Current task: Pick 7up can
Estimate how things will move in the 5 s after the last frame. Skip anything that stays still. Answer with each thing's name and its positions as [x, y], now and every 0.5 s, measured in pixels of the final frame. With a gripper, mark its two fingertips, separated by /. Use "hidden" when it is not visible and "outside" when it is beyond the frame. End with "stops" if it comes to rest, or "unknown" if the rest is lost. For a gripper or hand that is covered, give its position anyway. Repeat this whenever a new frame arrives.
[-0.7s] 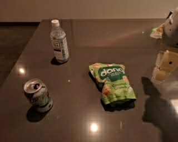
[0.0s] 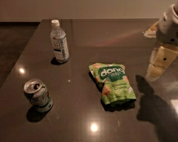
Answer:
green and white 7up can: [38, 96] [38, 96] [38, 96] [38, 96] [38, 96] [38, 96] [38, 96] [39, 95] [39, 94] [40, 87] [41, 69]
robot gripper: [150, 79]/[144, 34] [132, 77]/[123, 34] [110, 87]/[99, 40] [87, 100]/[77, 48] [68, 108]/[59, 56] [56, 112]/[50, 61] [44, 116]/[40, 65] [35, 116]/[34, 71] [33, 107]/[33, 78] [32, 95]/[32, 75] [33, 74]/[33, 54]

